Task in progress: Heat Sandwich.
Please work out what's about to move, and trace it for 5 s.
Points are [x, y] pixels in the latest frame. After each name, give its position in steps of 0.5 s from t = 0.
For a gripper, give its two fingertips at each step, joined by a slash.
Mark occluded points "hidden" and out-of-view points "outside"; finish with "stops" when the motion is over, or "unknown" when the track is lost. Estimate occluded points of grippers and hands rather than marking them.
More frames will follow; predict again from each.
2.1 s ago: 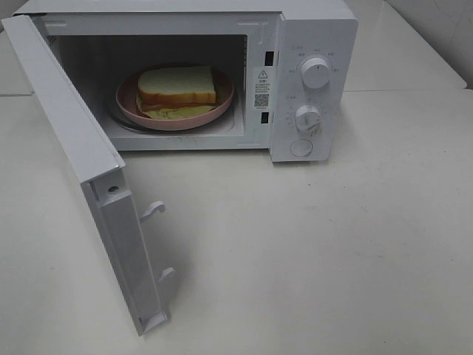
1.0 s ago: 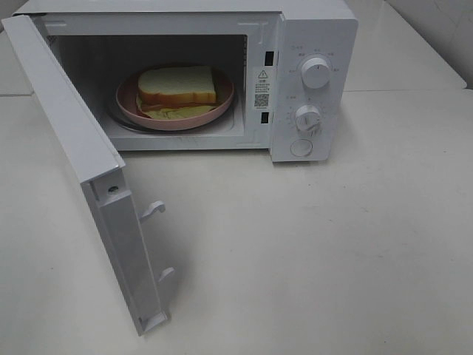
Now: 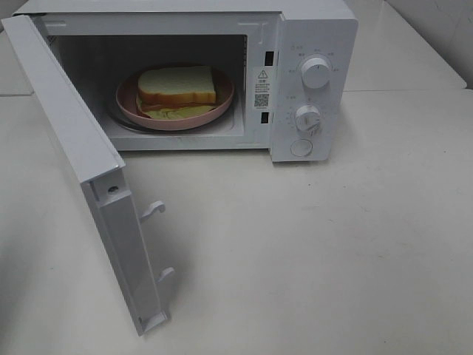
white microwave door: [83, 164] [83, 164] [83, 164] [83, 164] [112, 150] [146, 104] [153, 94] stops
left gripper: outside outside outside [8, 118]/[4, 109] [48, 118]/[43, 109] [100, 107]/[95, 98] [154, 87]/[148, 80] [202, 74]/[196, 67] [235, 70]/[230, 63] [251, 69]/[245, 63] [252, 70]/[246, 63]

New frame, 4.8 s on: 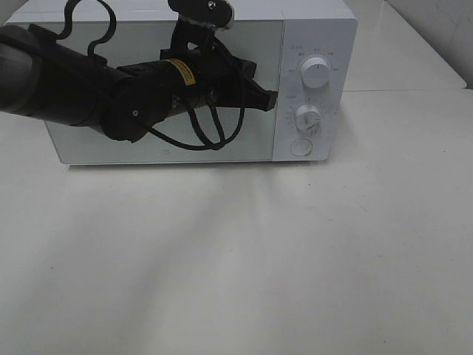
left gripper: [255, 70]/[249, 64] [248, 69]/[242, 62] [205, 72]/[199, 66] [174, 120]/[168, 113] [136, 162]/[127, 147] [94, 200]/[80, 171] outside outside outside outside outside

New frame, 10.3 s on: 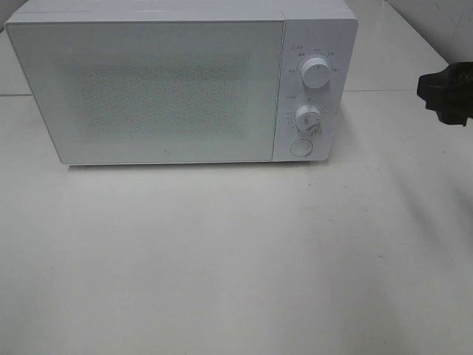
right gripper: [421, 84]/[457, 70] [425, 76]/[465, 75] [388, 98]/[438, 98] [346, 128]/[404, 127] [326, 137]/[382, 138] [312, 142]/[366, 142] [296, 133]/[346, 133] [287, 119]/[334, 119] [283, 117]/[330, 117] [285, 117]/[330, 117] [291, 116]/[325, 117]

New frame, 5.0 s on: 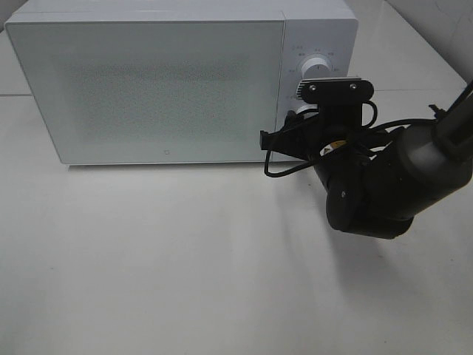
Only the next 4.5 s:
right gripper: [291, 116]/[325, 117] [294, 116]/[322, 117] [296, 114]/[320, 120] [300, 111]/[316, 125] [305, 107]/[311, 129] [310, 107]/[305, 129] [313, 107]/[303, 129] [313, 107]/[303, 129] [311, 106]/[302, 135] [306, 107]/[299, 147]

